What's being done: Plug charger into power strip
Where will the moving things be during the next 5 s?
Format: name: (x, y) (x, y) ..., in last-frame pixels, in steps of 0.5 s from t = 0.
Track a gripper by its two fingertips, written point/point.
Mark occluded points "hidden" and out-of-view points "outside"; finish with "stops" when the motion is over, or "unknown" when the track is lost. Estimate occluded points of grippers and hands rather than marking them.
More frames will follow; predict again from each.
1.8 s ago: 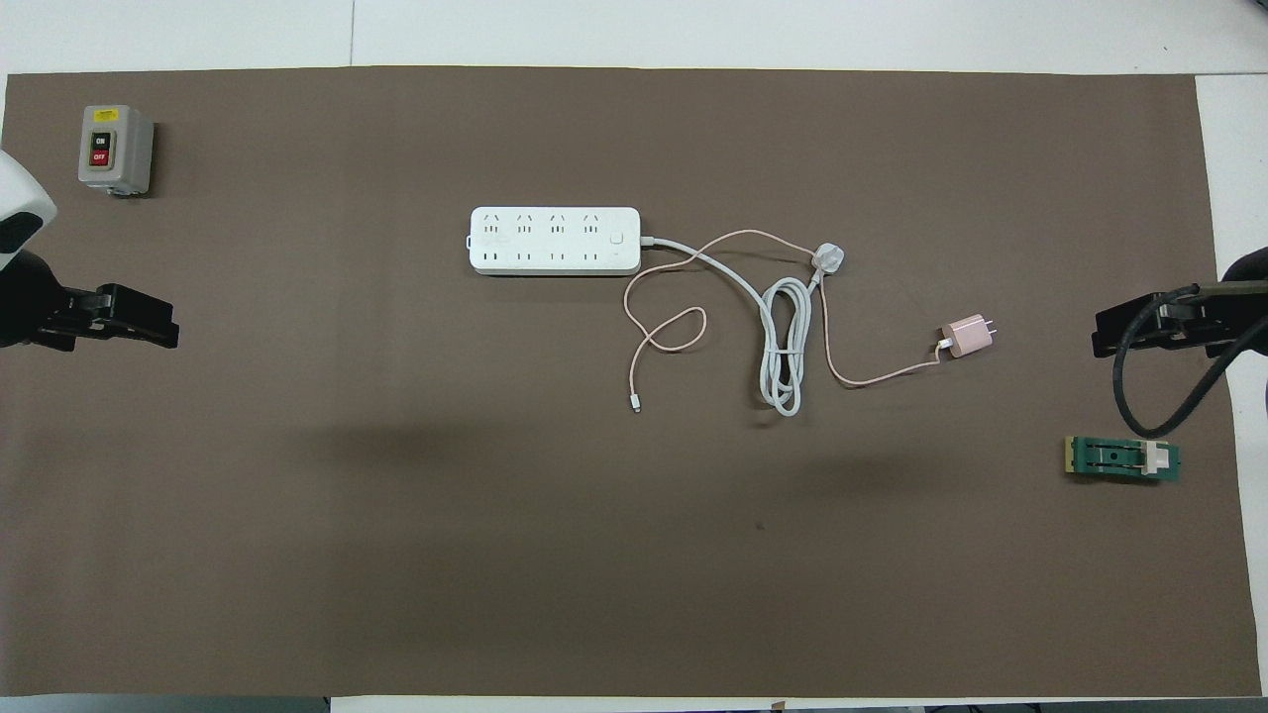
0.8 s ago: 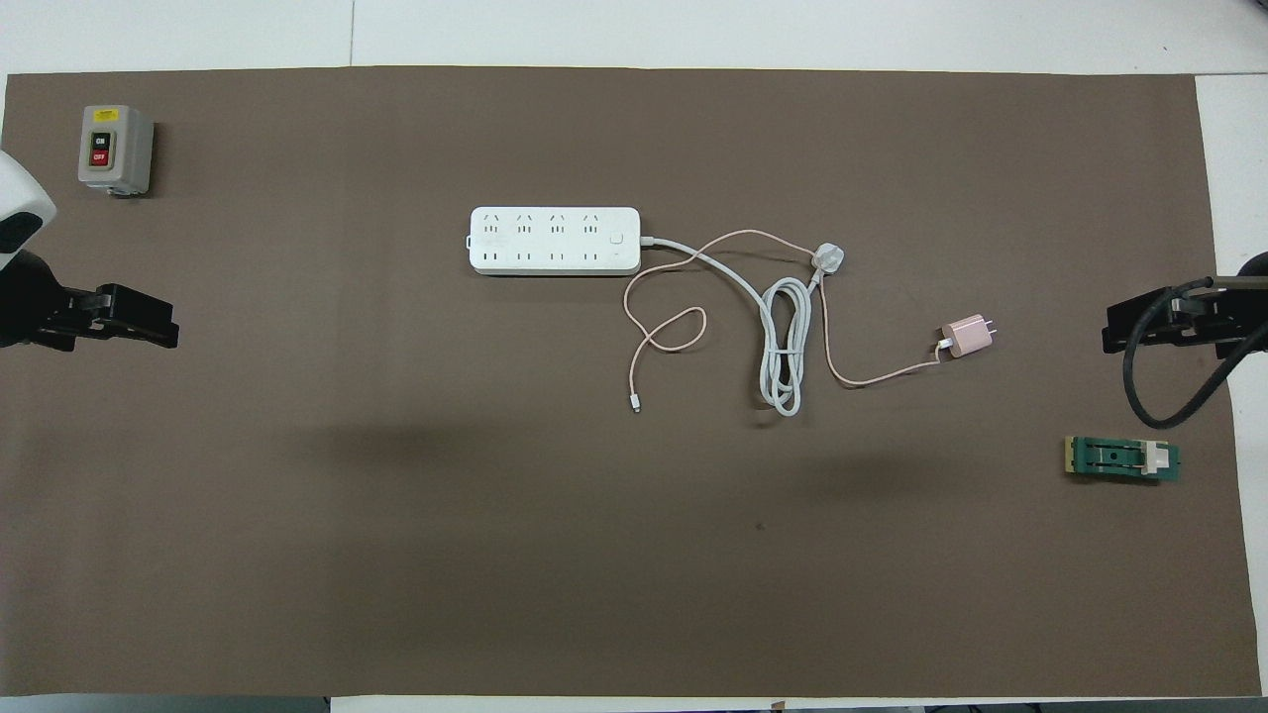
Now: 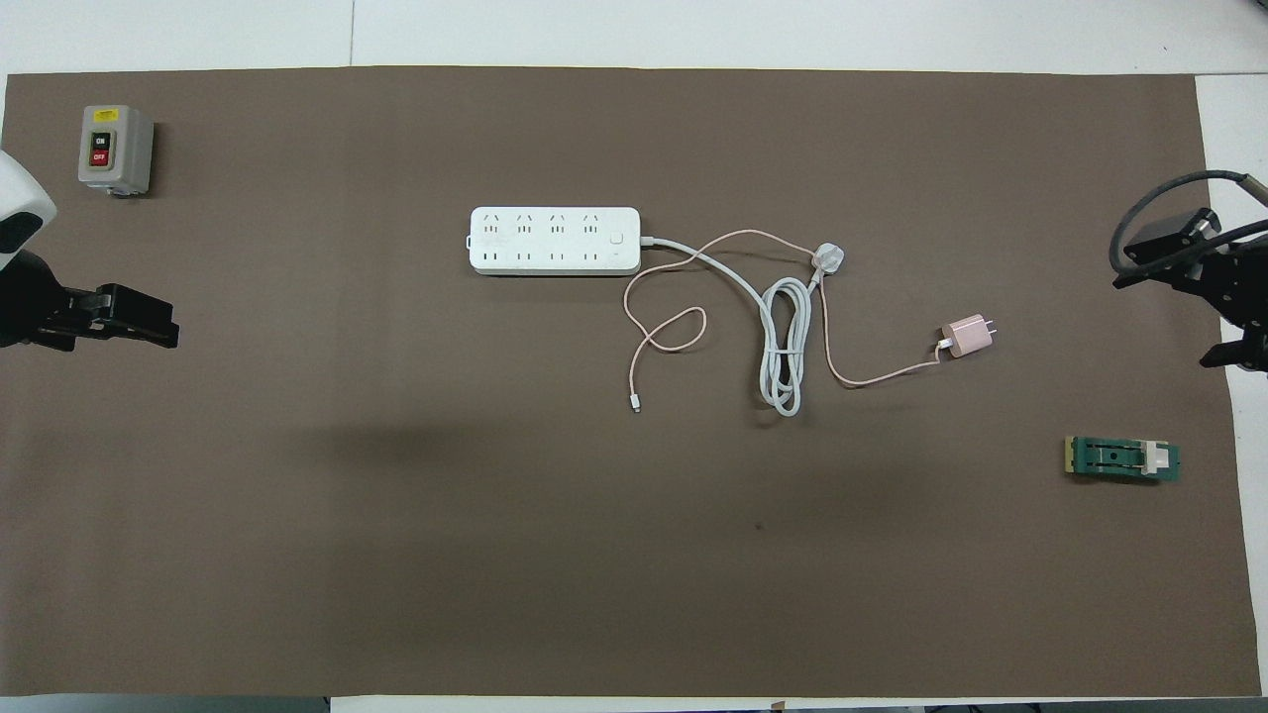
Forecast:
robot's left gripper: (167, 336)/(69, 340) (167, 336)/(69, 340) (167, 336)/(69, 340) (167, 336)/(69, 340) (167, 336)/(69, 340) (167, 336)/(69, 340) (167, 336)/(69, 340) (168, 336)/(70, 340) (179, 337)/(82, 339) (249, 357)/(183, 354) (308, 345)/(270, 350)
robot's right gripper: (1210, 353)/(1127, 281) (1210, 357)/(1152, 268) (1213, 359)/(1163, 267) (1188, 364)/(1140, 271) (1207, 357)/(1176, 260) (1145, 330)/(1123, 246) (1119, 318)/(1099, 239) (1111, 326)/(1089, 249) (1084, 337)/(1060, 261) (1060, 342)/(1033, 268) (1027, 340)/(1000, 272)

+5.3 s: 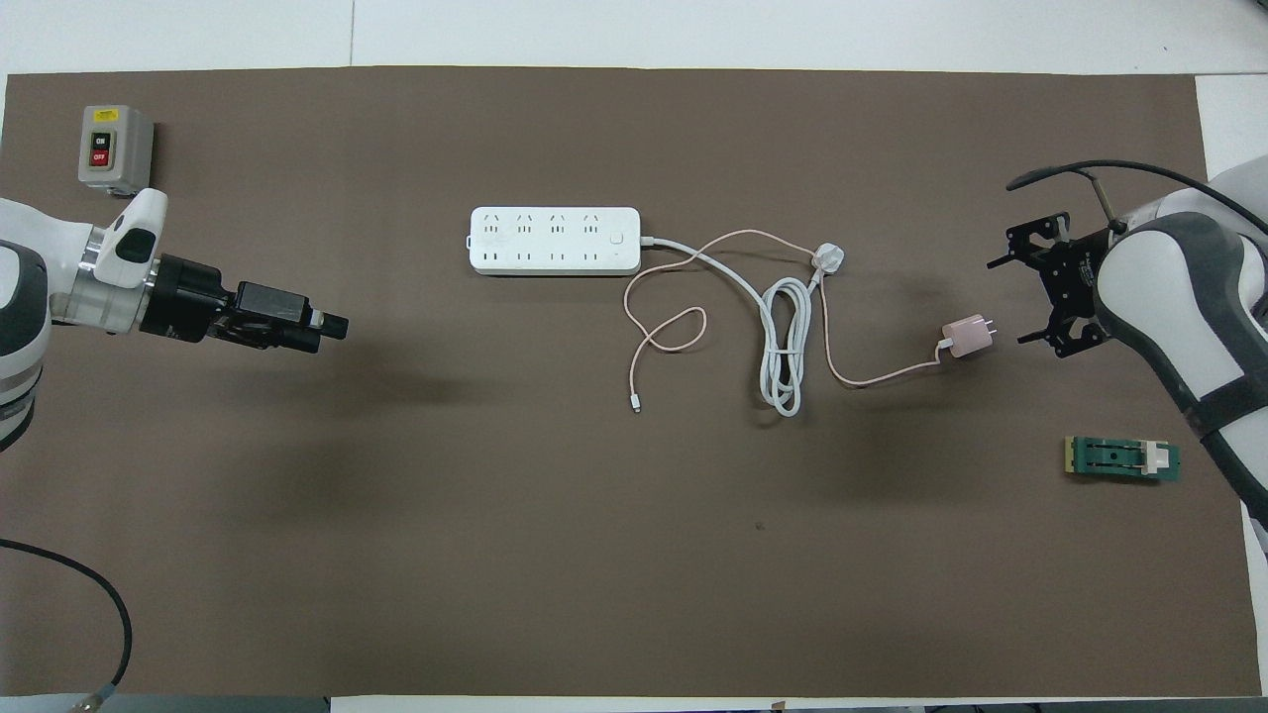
robot's left gripper: (343, 327)/(318, 342) (341, 319)/(338, 346) (355, 300)/(369, 335) (360, 295)/(386, 324) (358, 288)/(387, 318) (366, 291)/(395, 324) (367, 291)/(396, 325) (371, 290)/(398, 324) (376, 289)/(402, 324) (379, 284)/(402, 320) (389, 281)/(409, 317)
robot's right gripper: (1021, 335)/(993, 267) (1013, 339)/(985, 272) (998, 355)/(974, 289) (994, 365)/(970, 300) (992, 369)/(968, 304) (986, 371)/(963, 307) (985, 374)/(962, 310) (991, 375)/(968, 311) (988, 376)/(965, 313) (981, 368)/(963, 321) (978, 355)/(965, 323)

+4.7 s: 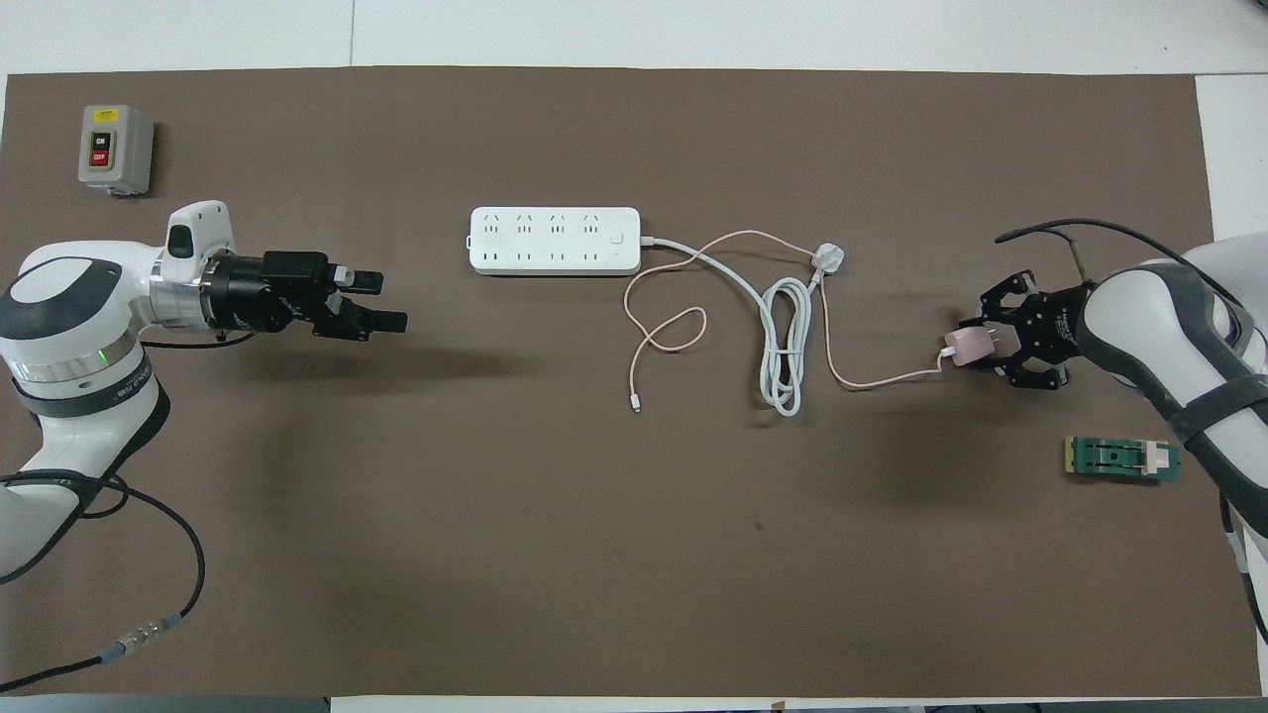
pink charger: (971, 345) (975, 339) (942, 284) (886, 236) (699, 238) (617, 224) (551, 216) (532, 212) (520, 232) (514, 244) (510, 250)
robot's left gripper: (379, 284)/(402, 320) (392, 281)/(412, 317) (392, 280)/(411, 317) (399, 279)/(419, 309) (399, 282)/(426, 296) (437, 266)/(461, 282) (486, 235)/(501, 255) (492, 224)/(505, 246) (501, 202)/(513, 228) (507, 211)/(517, 238) (509, 221)/(519, 245)
robot's right gripper: (977, 363)/(963, 325) (979, 354)/(967, 321) (991, 295)/(982, 258) (887, 252)/(882, 212) (706, 259)/(701, 217) (621, 242)/(620, 202) (553, 237)/(554, 196) (538, 235)/(541, 195) (528, 260)/(530, 220) stops

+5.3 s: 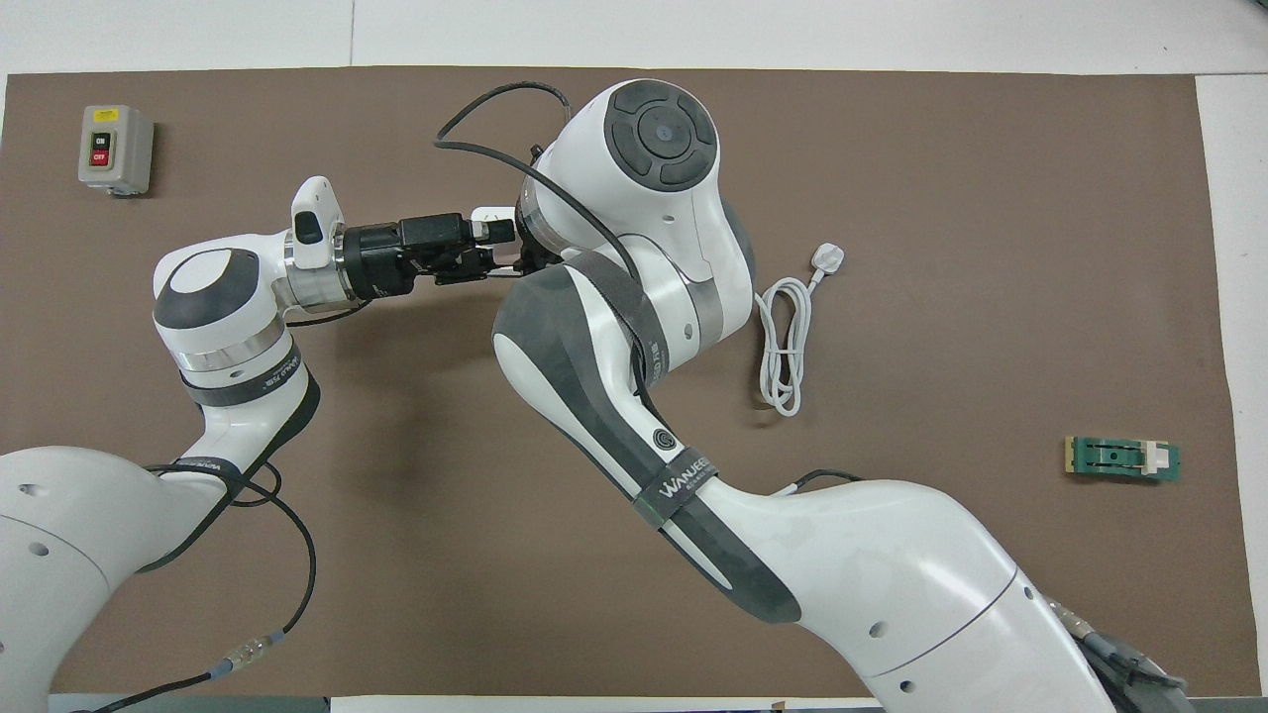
pink charger: (509, 252) (509, 252) (509, 252) (509, 252) (504, 254) (502, 256) (519, 259) (546, 269) hidden hidden hidden
robot's left gripper: (511, 227)/(520, 250) (510, 231)/(518, 249) (512, 233)/(518, 247) (514, 236)/(517, 244) (508, 238)/(512, 247) (505, 257)/(507, 265) (533, 258)/(525, 259) (583, 293)/(569, 277) (522, 269)/(516, 245) (496, 239)/(492, 213) (485, 222)/(481, 198)
robot's right gripper: (524, 265)/(525, 225) (524, 265)/(525, 224) (524, 265)/(525, 225) (524, 267)/(526, 227) (519, 269)/(521, 229) (523, 284)/(528, 209) (539, 271)/(545, 193) (619, 251)/(611, 170) (765, 244)/(728, 166) (909, 247)/(843, 183) (1016, 245)/(924, 210)

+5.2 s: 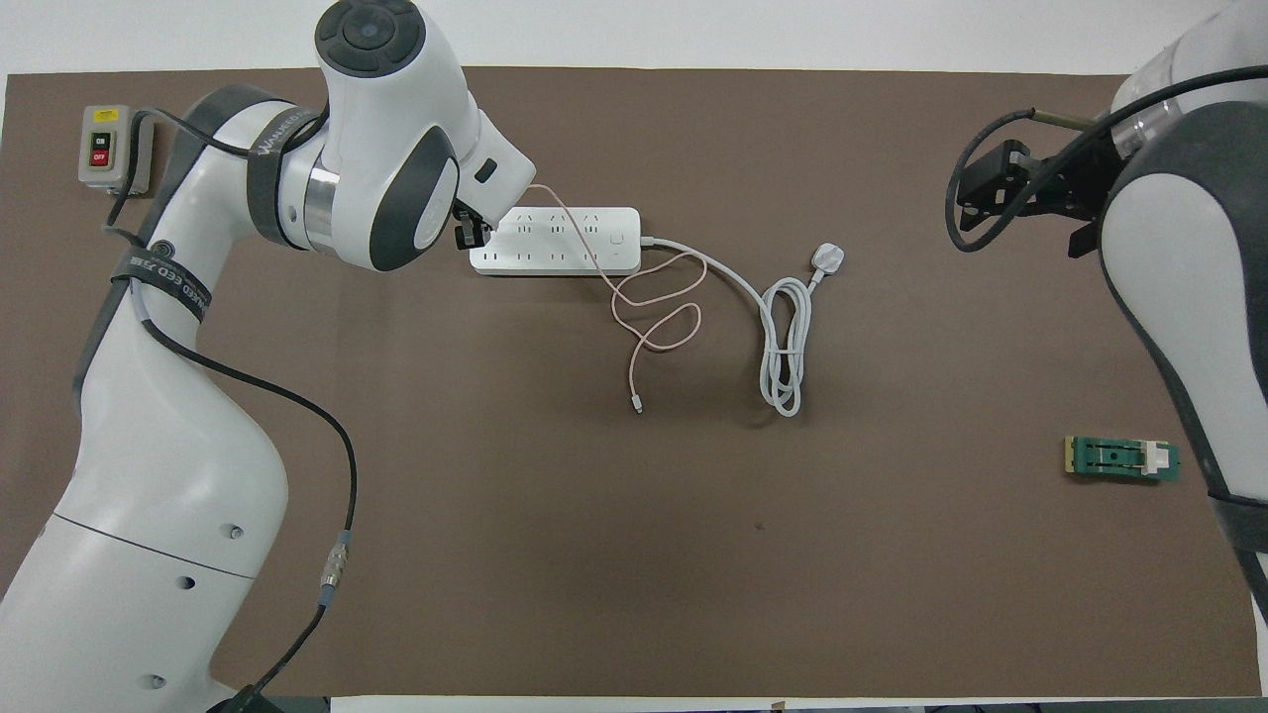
robot's left gripper: (483, 225)/(480, 200) (487, 224)/(483, 200) (491, 229)/(488, 206) (490, 229)/(486, 205) (483, 236)/(481, 212) (482, 240)/(480, 217) (488, 249)/(487, 225) (487, 254)/(485, 230) (500, 252)/(497, 229) (488, 250)/(485, 227) (487, 251)/(484, 228)
robot's right gripper: (1067, 244)/(967, 219) (1096, 299)/(989, 291) (1111, 338)/(1009, 340) (1111, 352)/(1011, 354) (1126, 331)/(1024, 331) stops

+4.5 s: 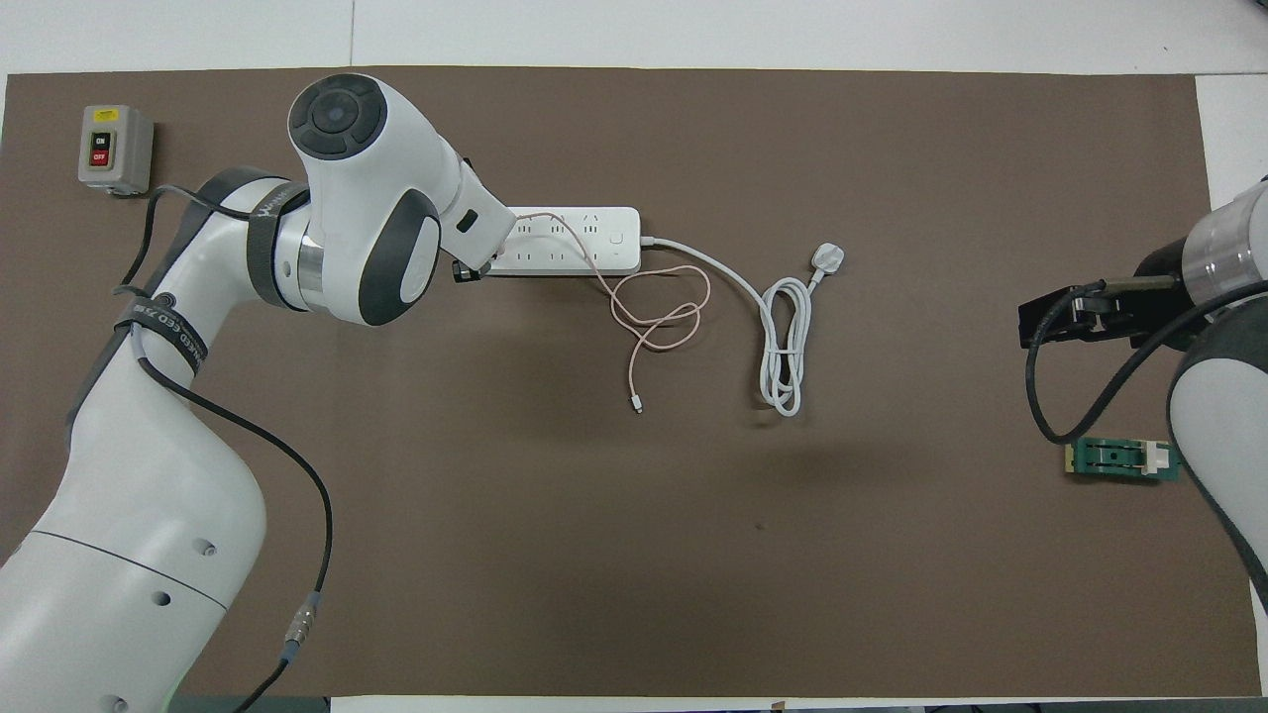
robot's left gripper: (488, 251)/(486, 227) (487, 251)/(484, 228) (489, 260)/(487, 236) (490, 260)/(488, 236) (488, 261)/(486, 237) (486, 261)/(485, 237) (485, 260)/(485, 237) (487, 261)/(488, 238) (486, 262)/(488, 239) (485, 264)/(487, 239) (475, 295)/(480, 230)

